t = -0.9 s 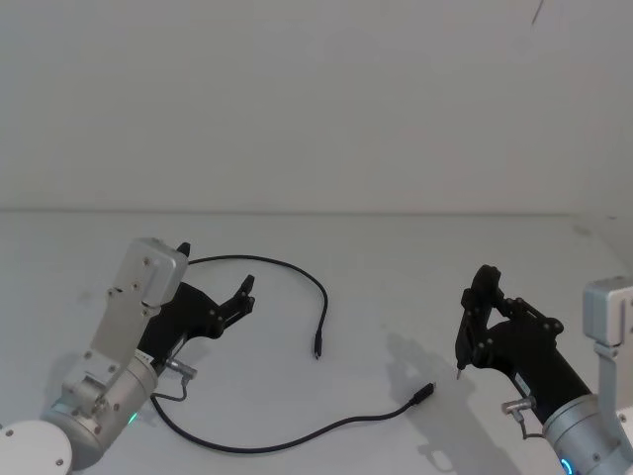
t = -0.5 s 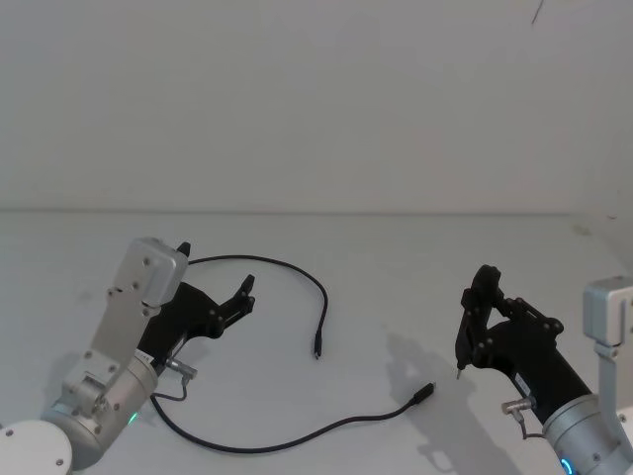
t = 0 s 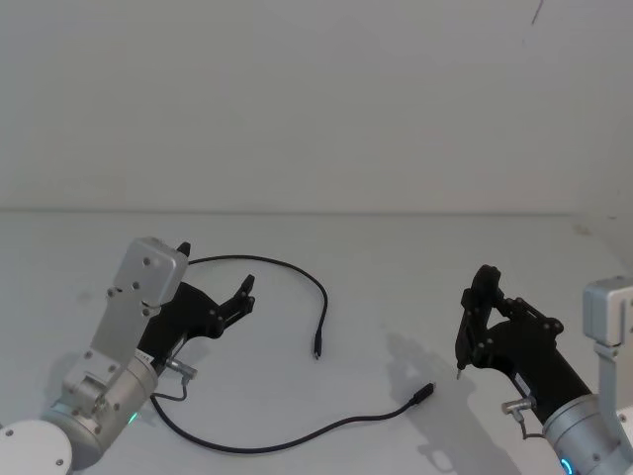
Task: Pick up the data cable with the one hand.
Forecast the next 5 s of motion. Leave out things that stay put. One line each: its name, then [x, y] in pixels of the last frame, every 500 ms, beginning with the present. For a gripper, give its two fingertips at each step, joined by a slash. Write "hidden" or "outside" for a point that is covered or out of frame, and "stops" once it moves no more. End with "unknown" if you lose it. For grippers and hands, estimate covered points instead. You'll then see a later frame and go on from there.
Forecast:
robot's left gripper: [188, 242]/[251, 275] [189, 242]/[251, 275] [205, 248]/[262, 289] [232, 273]/[277, 326] [269, 307]/[304, 366] [296, 332]/[328, 390] [319, 350]/[351, 406] [335, 365]/[366, 420] [343, 381]/[369, 426] [351, 395]/[362, 416] [353, 404]/[355, 408]

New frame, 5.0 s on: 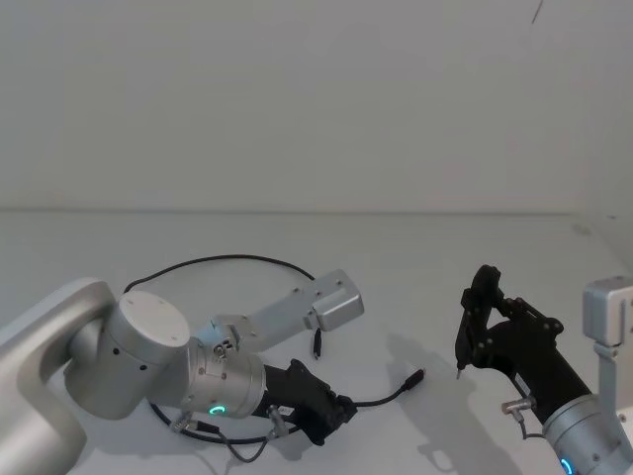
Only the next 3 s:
black data cable: [248, 349] [247, 345] [244, 338] stops
black test pen: [475, 316] [478, 296] [486, 267] [486, 259] [478, 264] [470, 271] [465, 272]
robot's left gripper: [353, 404]/[355, 408] [351, 394]/[353, 398] [339, 378]/[341, 382] [335, 373]/[336, 378] stops
robot's right gripper: [469, 295]/[488, 290] [473, 275]/[491, 271] [486, 238]/[504, 236] [491, 222]/[509, 220] [477, 239]/[493, 236] [468, 245]/[484, 242] [462, 248]/[478, 244]

